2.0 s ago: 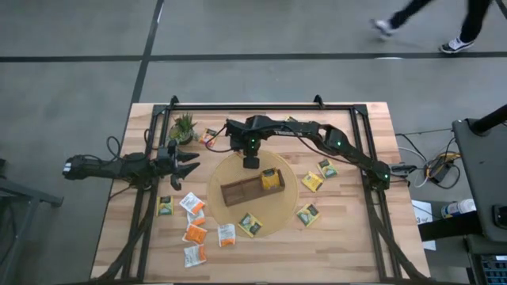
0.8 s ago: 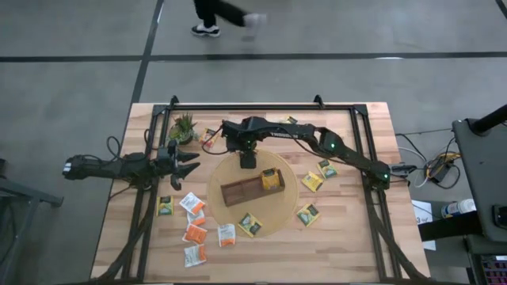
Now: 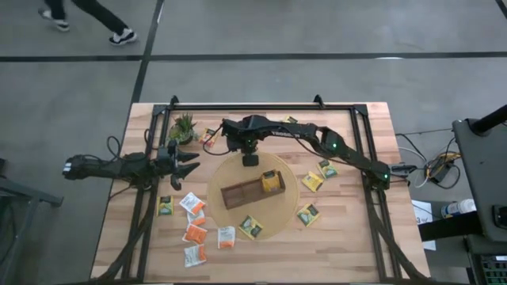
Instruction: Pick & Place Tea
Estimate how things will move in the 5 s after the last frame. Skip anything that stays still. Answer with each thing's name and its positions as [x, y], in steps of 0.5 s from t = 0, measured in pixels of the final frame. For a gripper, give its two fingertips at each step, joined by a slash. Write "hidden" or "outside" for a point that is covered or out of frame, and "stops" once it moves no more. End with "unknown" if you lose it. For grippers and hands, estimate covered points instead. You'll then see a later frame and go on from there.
robot's right gripper: [245, 149]/[245, 149] [241, 154]/[241, 154] [252, 162]/[252, 161] [273, 170]/[273, 170] [267, 177]/[267, 177] [268, 182]/[269, 181] [268, 178]/[269, 175] [267, 180]/[268, 171] [270, 187]/[270, 179] [267, 186]/[267, 180] [258, 187]/[258, 182]

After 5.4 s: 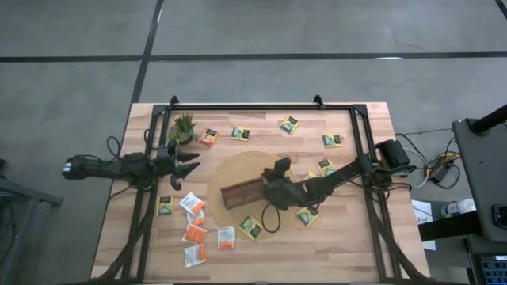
robot's right gripper: [264, 172]/[264, 169] [266, 175]/[266, 172] [275, 185]/[275, 185] [271, 186]/[271, 186] [277, 186]/[277, 186] [276, 184]/[276, 184] [275, 186]/[275, 186] [274, 187]/[274, 187] [277, 178]/[277, 178] [291, 162]/[291, 162] [301, 155]/[301, 155]

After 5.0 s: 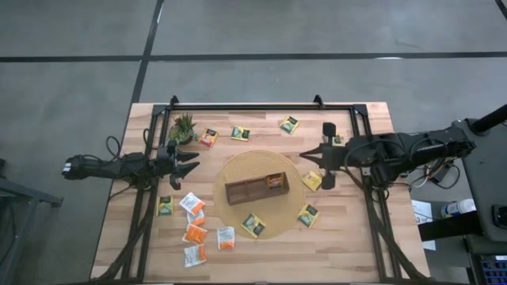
robot's left gripper: [198, 155]/[199, 163] [198, 156]/[199, 162] [193, 147]/[193, 154] [191, 146]/[190, 152] [191, 141]/[192, 146] [195, 142]/[196, 147] [204, 141]/[207, 146] [205, 139]/[211, 143] [205, 139]/[211, 143] [209, 144]/[216, 147] [207, 140]/[214, 143]
robot's right gripper: [301, 155]/[301, 155] [301, 156]/[301, 156] [311, 158]/[311, 158] [325, 156]/[325, 156] [332, 154]/[332, 154] [323, 160]/[323, 160] [318, 164]/[318, 164] [319, 162]/[319, 162] [319, 160]/[319, 160] [320, 154]/[320, 154] [320, 154]/[320, 154]

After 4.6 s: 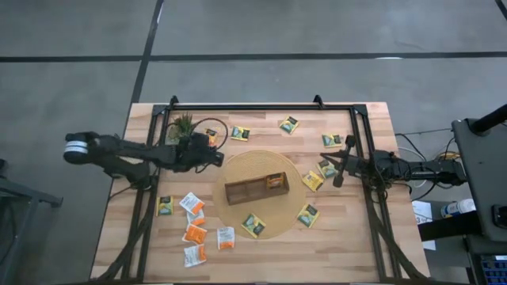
red and yellow tea packet: [208, 138] hidden hidden hidden [221, 128] [220, 126] [220, 124] [225, 126] [233, 129] [245, 133] [245, 134]
robot's left gripper: [209, 142]/[216, 145] [206, 141]/[213, 144] [207, 140]/[213, 142] [213, 142]/[214, 143] [218, 135]/[218, 135] [216, 132]/[216, 132] [216, 131]/[216, 131] [223, 134]/[223, 134] [230, 137]/[230, 137] [239, 140]/[239, 140] [238, 140]/[239, 140]
robot's right gripper: [320, 154]/[320, 154] [320, 154]/[320, 154] [320, 155]/[320, 154] [320, 154]/[320, 154] [320, 154]/[320, 154] [320, 154]/[320, 154] [320, 155]/[320, 155] [333, 165]/[333, 164] [337, 148]/[337, 148] [308, 136]/[308, 136] [271, 140]/[274, 130]

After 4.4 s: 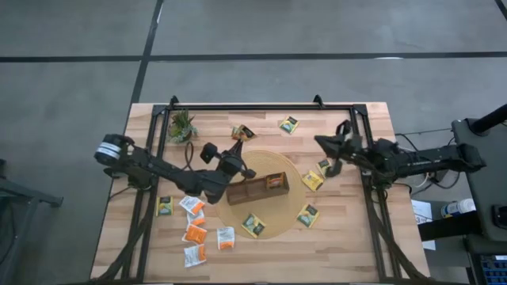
red and yellow tea packet: [245, 133] [245, 134] [245, 135] [245, 135] [246, 136] [257, 141] [274, 163] [277, 180] [275, 182] stops
robot's left gripper: [238, 140]/[238, 140] [239, 140]/[239, 140] [239, 140]/[239, 140] [239, 140]/[240, 141] [240, 141]/[241, 142] [231, 139]/[239, 144] [224, 141]/[232, 146] stops
robot's right gripper: [314, 137]/[314, 137] [278, 139]/[281, 131] [248, 138]/[253, 124] [245, 134]/[245, 134] [245, 137]/[245, 137] [251, 132]/[251, 132] [276, 171]/[276, 171] [276, 184]/[276, 184] [275, 186]/[275, 186] [273, 187]/[273, 186] [273, 187]/[272, 182]

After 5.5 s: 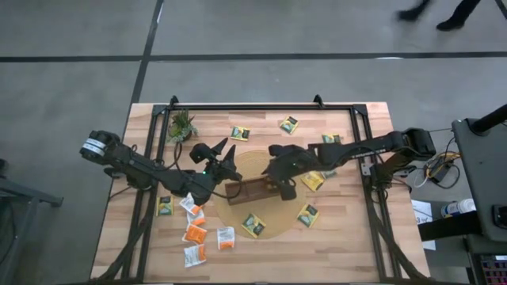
robot's left gripper: [224, 138]/[231, 143] [226, 138]/[233, 144] [227, 139]/[234, 145] [228, 139]/[235, 146] [227, 138]/[234, 145] [215, 140]/[220, 150] [208, 136]/[212, 145] [204, 133]/[207, 141] [192, 131]/[195, 139] [182, 129]/[184, 137] [176, 130]/[178, 138]
robot's right gripper: [264, 183]/[262, 175] [255, 176]/[254, 169] [252, 173]/[250, 165] [252, 172]/[251, 165] [261, 170]/[260, 163] [278, 166]/[277, 159] [299, 161]/[298, 153] [326, 155]/[325, 147] [346, 154]/[345, 146] [360, 153]/[359, 145] [369, 152]/[368, 144]

